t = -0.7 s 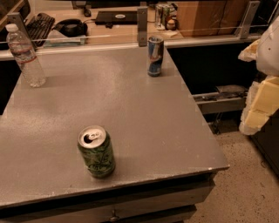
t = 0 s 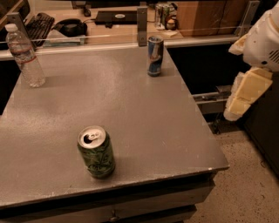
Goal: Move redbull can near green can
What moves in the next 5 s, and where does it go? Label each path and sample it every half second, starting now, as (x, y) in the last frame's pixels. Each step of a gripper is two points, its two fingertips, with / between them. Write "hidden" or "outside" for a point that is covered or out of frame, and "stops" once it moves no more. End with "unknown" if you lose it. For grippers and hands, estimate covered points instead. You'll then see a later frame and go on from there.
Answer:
blue and silver Red Bull can: (155, 56) (155, 56) (155, 56) (155, 56) (155, 56) (155, 56) (155, 56) (156, 56) (156, 47) (155, 38) (154, 39)
robot gripper: (230, 117)/(230, 51) (202, 91)/(213, 40) (179, 71)/(199, 28) (174, 70)/(194, 29) (164, 69)/(184, 31) (151, 68)/(172, 35) (138, 67)/(160, 38) (145, 61)/(155, 45) (148, 49)/(154, 39) (148, 40)/(154, 31) (147, 40)/(153, 31)

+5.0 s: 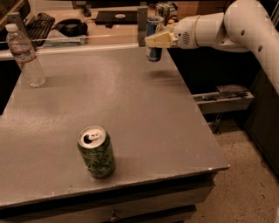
blue and silver Red Bull can: (154, 39) (154, 45) (148, 59) (140, 76) (136, 90) (135, 102) (133, 115) (133, 124) (132, 129) (132, 133) (131, 133)
robot gripper: (147, 40)/(153, 31) (147, 48)/(153, 37) (141, 63)/(147, 50) (133, 81)/(140, 66) (128, 96)/(136, 79) (128, 109)/(136, 89) (126, 124)/(134, 101) (127, 134)/(134, 109) (128, 140)/(133, 110) (135, 151)/(130, 106) (151, 158)/(135, 96)

